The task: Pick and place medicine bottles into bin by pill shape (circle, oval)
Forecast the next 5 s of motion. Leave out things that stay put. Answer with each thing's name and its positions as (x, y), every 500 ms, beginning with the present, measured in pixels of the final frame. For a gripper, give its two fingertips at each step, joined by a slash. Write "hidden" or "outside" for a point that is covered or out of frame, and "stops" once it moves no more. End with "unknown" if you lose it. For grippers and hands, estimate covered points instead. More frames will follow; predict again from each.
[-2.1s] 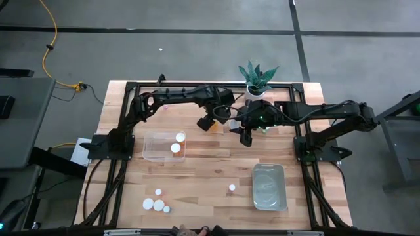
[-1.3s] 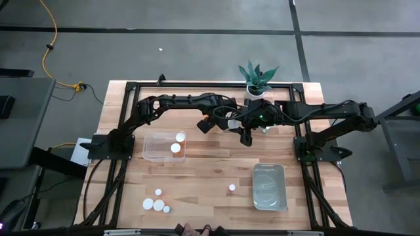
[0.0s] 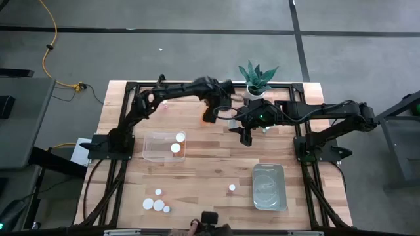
orange pill bottle: (206, 119) (210, 117) (209, 118) (210, 118) (211, 120) (211, 119) (209, 114) (206, 109) (208, 114) (212, 123) (213, 123)
white bottle cap: (234, 123) (233, 121) (233, 117) (233, 113) (234, 111) (233, 111) (231, 111) (229, 111) (225, 115) (222, 123) (228, 134)
robot's left gripper: (216, 105)/(215, 111) (213, 107)/(215, 111) (208, 106)/(214, 112) (206, 110)/(214, 114) (207, 113)/(215, 118) (208, 119)/(214, 123) (209, 119)/(213, 123) (207, 105)/(210, 110) (204, 119)/(205, 127) (210, 122)/(211, 130) (212, 121)/(212, 129)
robot's right gripper: (229, 129)/(230, 121) (229, 126)/(231, 117) (229, 121)/(232, 113) (230, 117)/(233, 109) (230, 116)/(233, 109) (230, 116)/(233, 108) (230, 116)/(233, 108) (227, 118)/(229, 110) (219, 120)/(220, 113) (219, 128)/(220, 120) (214, 128)/(216, 119)

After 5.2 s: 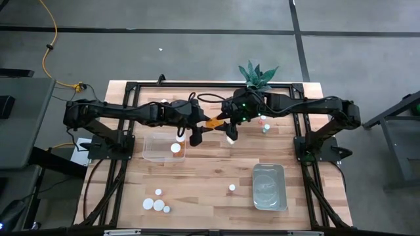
orange pill bottle: (214, 123) (214, 126) (214, 128) (217, 128) (231, 126) (238, 139) (245, 149) stops
robot's left gripper: (212, 122)/(212, 129) (207, 129)/(207, 136) (212, 126)/(213, 133) (213, 127)/(214, 134) (200, 115)/(202, 125) (193, 98)/(196, 108) stops
robot's right gripper: (215, 128)/(216, 119) (219, 125)/(221, 116) (219, 128)/(220, 119) (218, 124)/(218, 123) (234, 126)/(234, 126) (246, 143)/(246, 143) (247, 145)/(247, 145) (242, 145)/(242, 137) (234, 132)/(240, 125) (232, 136)/(241, 132) (229, 137)/(239, 134)

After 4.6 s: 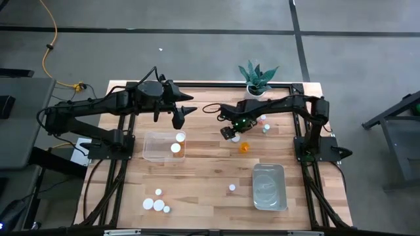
white bottle cap: (235, 137) (235, 137) (235, 137) hidden hidden (245, 146) stops
robot's right gripper: (231, 137)/(240, 133) (229, 138)/(239, 135) (231, 139)/(240, 136) (232, 135)/(238, 132) (247, 143)/(253, 139) (243, 147)/(249, 143) (242, 149)/(248, 145) (241, 149)/(248, 145) (240, 150)/(248, 144) (241, 145)/(247, 139) (242, 143)/(242, 143)

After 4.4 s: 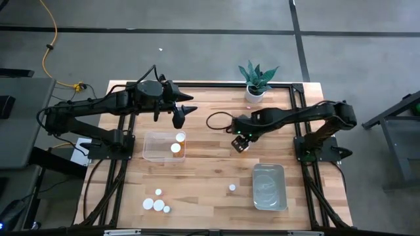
robot's right gripper: (240, 144)/(247, 137) (242, 143)/(242, 143) (243, 145)/(243, 145) (242, 146)/(242, 146) (245, 146)/(245, 146) (245, 146)/(245, 146) (244, 147)/(244, 147) (243, 147)/(243, 147) (240, 149)/(240, 149) (246, 146)/(246, 146) (245, 145)/(245, 145)

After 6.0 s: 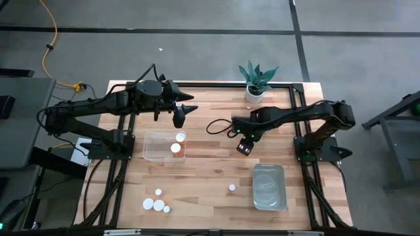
orange pill bottle: hidden hidden hidden hidden (177, 140) (178, 142) (178, 146) (179, 149) stops
white bottle cap: hidden hidden hidden hidden (180, 137) (181, 139) (182, 142) (183, 144) stops
robot's left gripper: (194, 98)/(197, 106) (194, 98)/(197, 106) (191, 99)/(193, 108) (165, 88)/(166, 97) (150, 82)/(152, 91) (150, 82)/(152, 90) (150, 82)/(152, 90) (151, 82)/(152, 90) (152, 82)/(154, 90) (156, 86)/(158, 94) (170, 103)/(172, 110)
robot's right gripper: (245, 145)/(249, 138) (242, 149)/(250, 141) (240, 151)/(247, 144) (237, 149)/(242, 144) (194, 140)/(197, 133) (174, 144)/(177, 138) (176, 144)/(178, 137) (182, 150)/(184, 143) (182, 151)/(183, 141) (197, 140)/(196, 129) (222, 138)/(225, 128)

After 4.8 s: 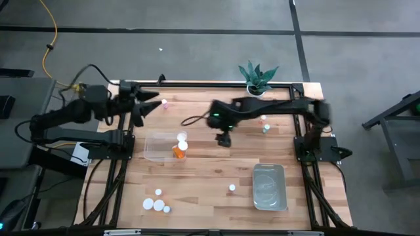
orange bottle with white cap: (148, 204) (148, 204) (148, 204) (148, 204) (148, 204) (148, 204) (148, 204) (149, 197) (150, 180) (152, 163) (177, 140)
robot's left gripper: (160, 94)/(163, 102) (178, 120)/(179, 127) (184, 125)/(184, 134) (182, 142)/(180, 153) (158, 179)/(153, 189) (146, 199)/(142, 211) (150, 196)/(145, 211) (152, 195)/(148, 210) (149, 197)/(147, 206) (141, 174)/(139, 184) (174, 131)/(174, 141)
robot's right gripper: (216, 141)/(217, 130) (226, 133)/(230, 124) (223, 128)/(226, 119) (223, 128)/(226, 119) (224, 129)/(226, 120) (224, 128)/(227, 119) (225, 128)/(228, 119) (225, 129)/(228, 119) (225, 127)/(228, 117) (225, 127)/(228, 117) (221, 127)/(223, 117)

